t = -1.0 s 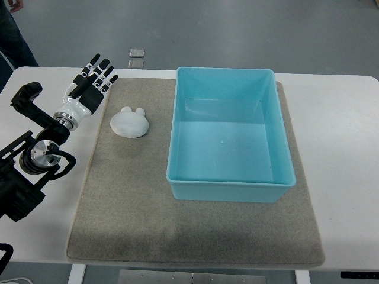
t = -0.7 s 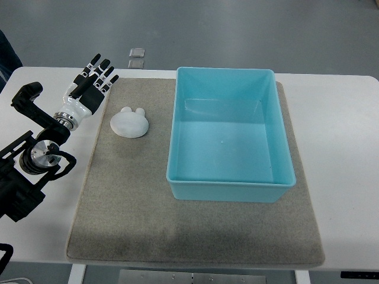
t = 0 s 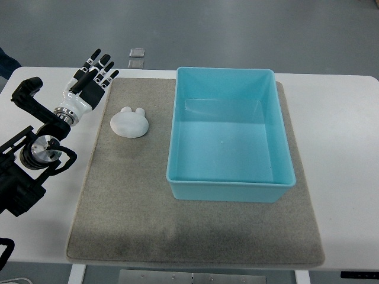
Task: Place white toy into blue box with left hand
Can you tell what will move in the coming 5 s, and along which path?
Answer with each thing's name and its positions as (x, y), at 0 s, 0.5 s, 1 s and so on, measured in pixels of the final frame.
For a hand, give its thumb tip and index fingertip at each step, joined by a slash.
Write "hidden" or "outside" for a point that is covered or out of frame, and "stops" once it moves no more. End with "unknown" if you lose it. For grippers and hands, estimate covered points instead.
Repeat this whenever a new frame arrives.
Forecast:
left robot hand: (108, 56)/(99, 50) (107, 56)/(100, 47) (103, 57)/(95, 48) (111, 66)/(104, 48) (123, 77)/(118, 47) (132, 95)/(133, 53) (131, 120)/(144, 73) (125, 131)/(145, 90) (122, 135)/(142, 102) (121, 137)/(142, 107) (122, 138)/(140, 112)

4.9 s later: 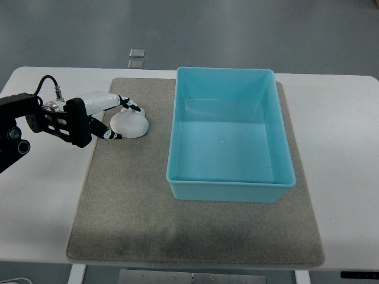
white toy: (129, 123) (129, 126) (126, 120) (173, 98) (208, 125) (223, 149) stops
left robot hand: (121, 137)/(140, 111) (123, 141)/(139, 119) (125, 127)/(136, 112) (172, 105)/(185, 88) (205, 132)/(220, 116) (214, 158)/(236, 137) (217, 147)/(246, 110) (209, 97)/(219, 48) (169, 49)/(158, 13) (116, 28)/(102, 20) (85, 33)/(78, 33)

